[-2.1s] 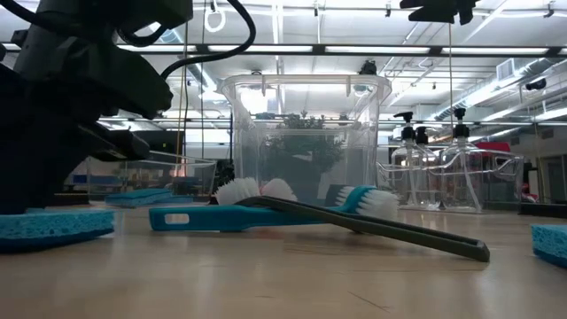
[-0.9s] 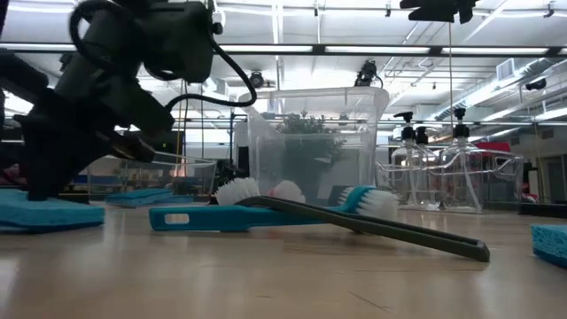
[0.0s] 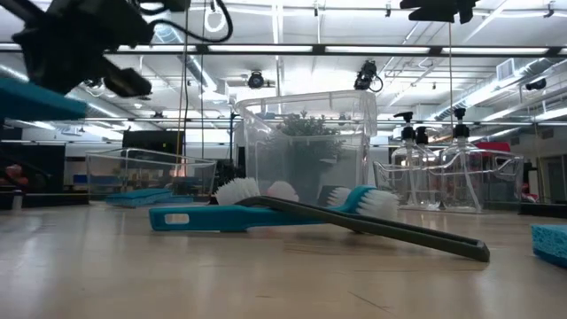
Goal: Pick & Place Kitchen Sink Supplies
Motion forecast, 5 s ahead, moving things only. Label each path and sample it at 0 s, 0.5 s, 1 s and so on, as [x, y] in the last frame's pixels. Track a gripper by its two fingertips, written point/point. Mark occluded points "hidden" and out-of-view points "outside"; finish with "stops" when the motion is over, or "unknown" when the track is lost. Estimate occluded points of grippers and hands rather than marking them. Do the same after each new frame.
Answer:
blue sponge: [31, 101] [93, 108] [154, 115] [145, 143] [135, 171] [136, 186] stops
robot's left gripper: [34, 113]/[34, 113] [130, 101]/[130, 101] [151, 107]/[151, 107] [140, 109]/[140, 109] [140, 112]/[140, 114] [147, 115]/[152, 117] [169, 112]/[174, 105] [206, 84]/[203, 71] [217, 43]/[202, 24] [213, 35]/[194, 15] [213, 34]/[194, 15]
robot's right gripper: [399, 6]/[408, 17] [397, 9]/[405, 19] [395, 11]/[404, 21] [395, 11]/[404, 22] [395, 11]/[404, 22] [395, 11]/[404, 22] [395, 11]/[404, 22] [395, 13]/[404, 25] outside/[396, 4] outside outside

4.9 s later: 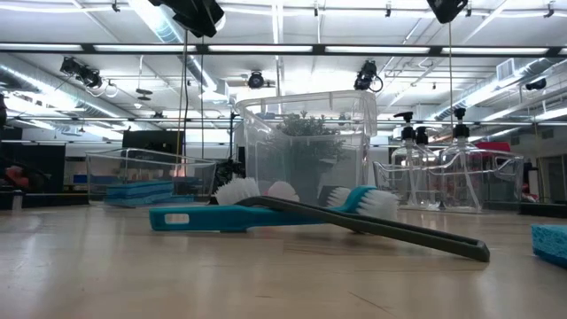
dark grey dish brush: [350, 219] [350, 219] [350, 219] [350, 219] [350, 219] [350, 219] [350, 219] [350, 219] [346, 220] [339, 221] [323, 191]
robot's left gripper: [213, 34]/[194, 15] [214, 32]/[194, 12] [263, 20]/[237, 4] [262, 28]/[224, 13] [335, 42]/[303, 33] [341, 127]/[310, 131] [347, 145]/[320, 152] [346, 177]/[317, 188] [336, 208]/[306, 223] [323, 230]/[304, 240] [321, 224]/[310, 230]
robot's right gripper: outside outside/[421, 14] outside/[424, 40] [457, 8]/[425, 54] [459, 8]/[425, 53] outside outside outside outside stops

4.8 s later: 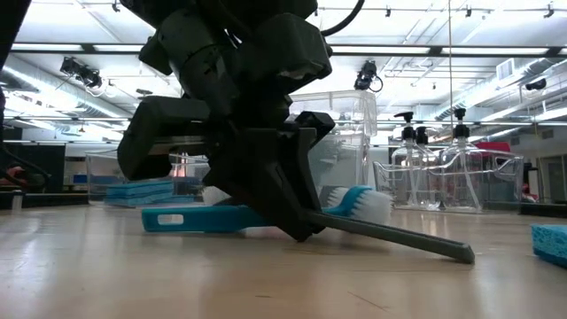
dark grey dish brush: [337, 222] [302, 146] [267, 70] [245, 8] [276, 4] [290, 18] [293, 52] [296, 69] [335, 163] [333, 167] [332, 170]
robot's left gripper: [319, 232]/[309, 238] [327, 172]/[318, 174] [324, 25]/[320, 20] outside outside [305, 23]/[309, 13] [308, 63]/[313, 55] [308, 78]/[314, 70] [304, 85]/[319, 62] [314, 71]/[327, 45] [325, 48]/[332, 23]

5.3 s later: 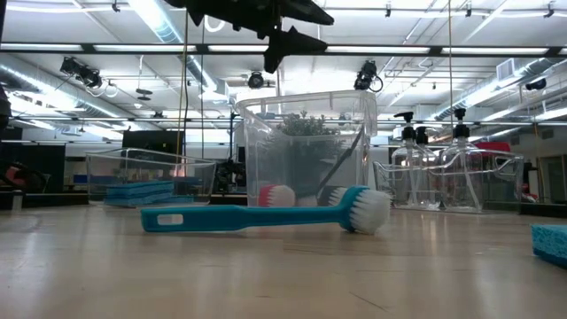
tall clear plastic bin: [307, 152] [307, 152] [307, 152] [307, 152] [307, 152] [307, 152] [307, 152] [307, 152] [304, 152] [301, 152] [295, 151]
red dish brush: [276, 198] [276, 198] [276, 198] [276, 198] [276, 198] [276, 198] [276, 198] [276, 198] [274, 198] [270, 198] [263, 198]
black dish brush: [334, 198] [334, 198] [334, 198] [334, 198] [334, 198] [334, 198] [334, 198] [334, 198] [332, 198] [329, 198] [320, 198]
robot's left gripper: [327, 44]/[332, 21] [337, 5]/outside outside outside outside outside stops
robot's right gripper: outside outside [383, 27]/[387, 32] [372, 61]/[372, 61] [365, 99]/[365, 99] [365, 116]/[365, 116] [371, 121]/[371, 121] [363, 116]/[363, 116] [370, 122]/[370, 122] [367, 129]/[367, 129] [355, 117]/[355, 117]

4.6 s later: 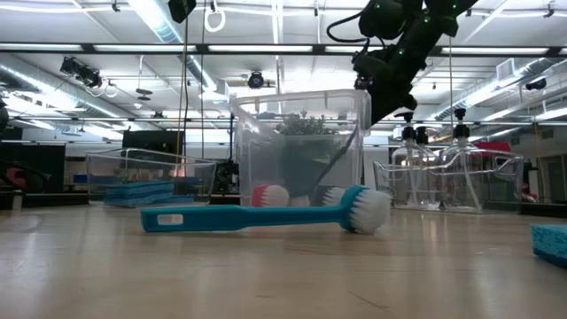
tall clear plastic bin: [300, 152] [294, 151] [287, 149] [280, 148] stops
dark grey dish brush: [325, 171] [322, 169] [318, 167] stops
red dish brush: [269, 198] [261, 198] [253, 198] [245, 198] stops
black dish brush: [329, 198] [318, 198] [307, 198] [297, 198] stops
robot's right gripper: [364, 130]/[364, 130] [352, 110]/[352, 110] [327, 94]/[327, 94] [343, 110]/[343, 110] [346, 111]/[346, 111] [350, 113]/[350, 113] [345, 92]/[345, 92] [318, 76]/[318, 76] [328, 93]/[328, 93] [327, 76]/[327, 76] [322, 86]/[322, 86]

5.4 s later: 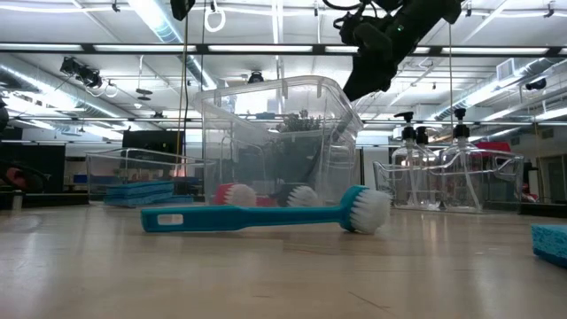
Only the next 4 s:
robot's left gripper: outside outside outside outside outside outside outside outside [175, 83]/[174, 82]
robot's right gripper: [338, 104]/[338, 104] [336, 101]/[336, 101] [320, 62]/[320, 62] [328, 35]/[328, 35] [328, 11]/[328, 11] outside outside outside outside

